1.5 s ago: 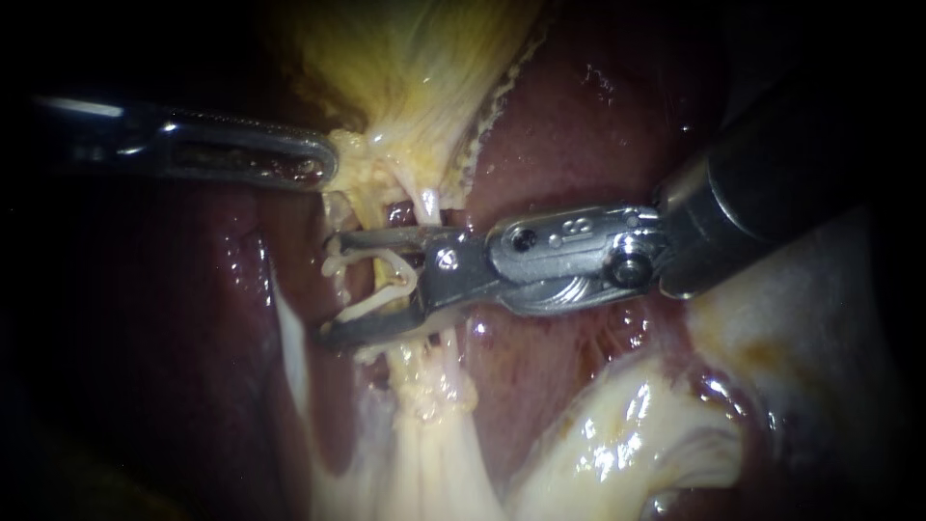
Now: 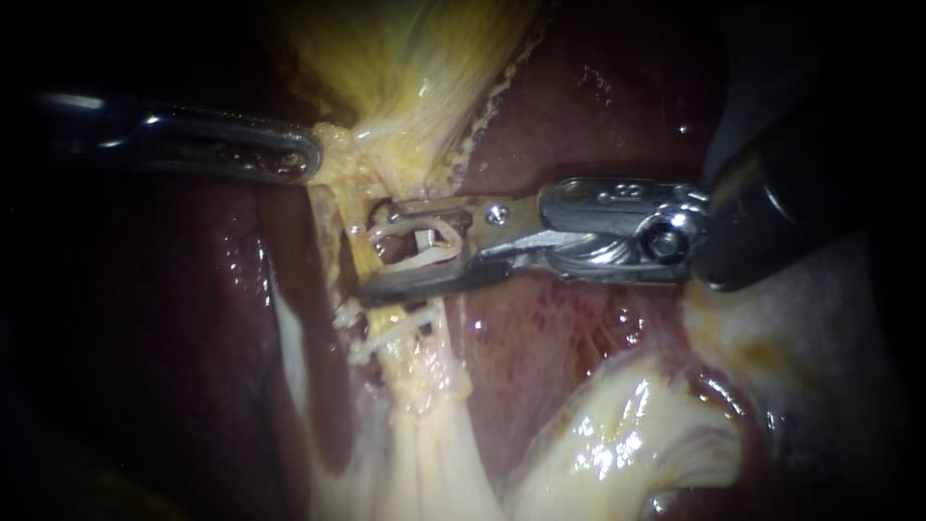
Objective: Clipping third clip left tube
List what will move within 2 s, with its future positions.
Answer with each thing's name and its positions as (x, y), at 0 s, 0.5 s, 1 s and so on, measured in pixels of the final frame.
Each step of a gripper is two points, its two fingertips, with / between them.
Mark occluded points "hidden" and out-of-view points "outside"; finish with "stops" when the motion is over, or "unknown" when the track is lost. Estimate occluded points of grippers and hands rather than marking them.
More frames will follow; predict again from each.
white surgical clip: (414, 245) (384, 237) (360, 228) (361, 212) (362, 211)
right gripper (clip applier): (373, 211)/(356, 292) (339, 203)/(325, 279) (309, 198)/(299, 261) (301, 202)/(297, 233) (302, 207)/(301, 226)

